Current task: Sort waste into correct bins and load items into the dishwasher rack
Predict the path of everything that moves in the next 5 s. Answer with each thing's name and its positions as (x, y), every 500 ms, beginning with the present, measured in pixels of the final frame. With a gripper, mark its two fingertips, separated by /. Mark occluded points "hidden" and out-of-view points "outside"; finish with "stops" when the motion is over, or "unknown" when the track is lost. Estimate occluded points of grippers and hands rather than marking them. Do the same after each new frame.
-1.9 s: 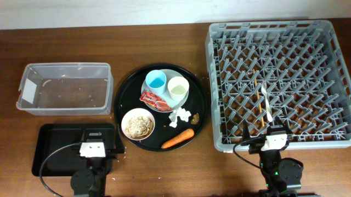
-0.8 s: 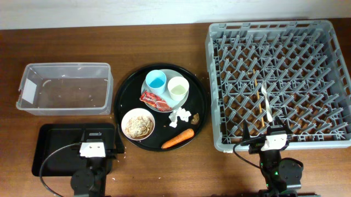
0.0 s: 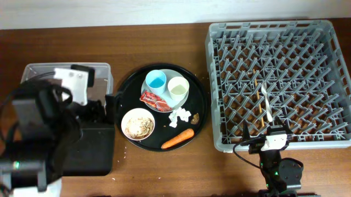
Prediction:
red snack wrapper: (155, 101) (155, 101) (155, 101) (155, 101) (155, 101) hidden hidden (74, 95) stops
robot's left gripper: (85, 89)/(119, 95) (138, 97)/(158, 95) (152, 106)/(166, 104) (155, 106)/(162, 104) (157, 108)/(158, 107) (145, 99)/(145, 99) (58, 87)/(58, 87) (69, 96)/(77, 89) (164, 105)/(177, 109) (174, 120)/(185, 123) (173, 119)/(182, 122)

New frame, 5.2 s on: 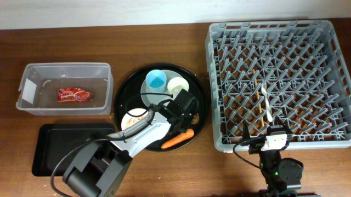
crumpled white tissue: hidden hidden (89, 83) hidden (89, 96) (89, 96) (89, 96) (89, 96) hidden hidden (89, 96)
pink bowl: (138, 124) (138, 124) (138, 124) (138, 124) (138, 124) (138, 124) (138, 124) (133, 124) (110, 128) (89, 131) (76, 135)
rice and peanut shell scraps: (139, 126) (139, 126) (139, 126) (139, 126) (139, 126) (139, 126) (139, 126) (134, 126) (111, 130) (90, 136) (74, 150)
robot's left gripper: (177, 120)/(178, 120) (159, 104)/(159, 104) (83, 93)/(83, 93) (92, 90)/(107, 84) (157, 117)/(164, 117) (154, 121)/(160, 121) (151, 124)/(157, 124) (154, 123)/(154, 123) (141, 121)/(141, 121) (103, 123)/(103, 123) (74, 131)/(74, 131)

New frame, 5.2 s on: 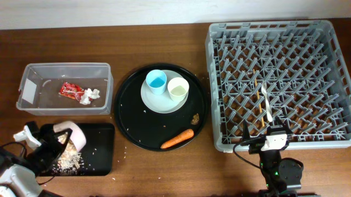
pink bowl: (70, 136) (76, 127) (78, 126) (77, 124) (75, 123) (69, 124) (61, 126) (70, 116) hidden hidden (139, 123)
rice and peanut shell scraps: (68, 155) (75, 152) (77, 153) stops
robot's left gripper: (71, 130)/(71, 130) (74, 124)/(74, 124) (74, 123)/(74, 123) (73, 122)/(73, 122) (71, 121)/(71, 121) (70, 121)/(70, 121) (56, 126)/(56, 126) (58, 122)/(58, 122) (125, 107)/(125, 107) (154, 125)/(154, 125) (152, 116)/(166, 119)

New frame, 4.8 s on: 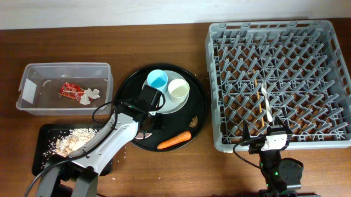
orange carrot: (175, 140) (175, 140) (175, 141) (175, 143) hidden (66, 146) (66, 159) (67, 170) stops
robot's left gripper: (148, 124)/(159, 125) (169, 129)/(177, 140) (174, 134)/(179, 145) (176, 139)/(178, 144) (182, 119)/(184, 123) (58, 141)/(62, 136) (63, 163)/(64, 158) (57, 125)/(63, 115) (182, 112)/(193, 117) (190, 122)/(200, 127) (193, 124)/(196, 125)

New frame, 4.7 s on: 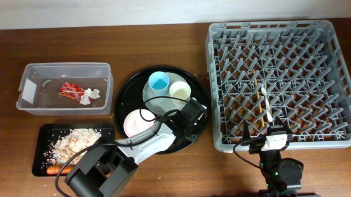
pink bowl: (140, 125) (141, 126) (141, 126) (141, 126) (141, 126) (141, 126) (144, 127) (146, 126) (148, 118) (155, 107) (171, 103)
robot's left gripper: (191, 125)/(197, 128) (186, 117)/(189, 119) (85, 132)/(85, 132) (106, 98)/(121, 93) (117, 125)/(136, 122) (124, 134)/(138, 131) (130, 130)/(134, 129) (131, 132)/(131, 132) (134, 115)/(134, 115) (138, 105)/(138, 105) (162, 103)/(162, 103)
robot's right gripper: (246, 120)/(275, 117) (246, 120)/(275, 117) (246, 120)/(275, 117) (246, 120)/(275, 117) (246, 120)/(275, 117) (246, 120)/(275, 117) (246, 120)/(275, 117) (246, 120)/(275, 117) (240, 121)/(267, 115) (222, 88)/(242, 84) (192, 101)/(209, 94)

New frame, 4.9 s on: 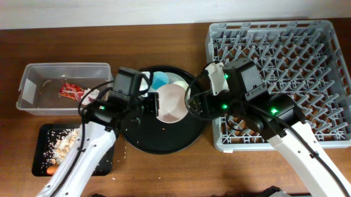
pink bowl: (170, 103) (174, 105) (179, 106) (210, 74) (268, 37) (286, 44) (276, 49) (267, 53) (263, 55) stops
robot's left gripper: (155, 101)/(155, 101) (162, 104)/(162, 104) (155, 103)/(168, 104) (124, 89)/(155, 90) stops
robot's right gripper: (189, 102)/(209, 93) (188, 101)/(195, 98) (192, 98)/(192, 98) (225, 77)/(225, 77) (314, 16)/(314, 16) (292, 32)/(292, 32) (279, 39)/(285, 33) (256, 36)/(266, 26) (283, 42)/(283, 42) (263, 49)/(263, 49) (264, 54)/(264, 54)

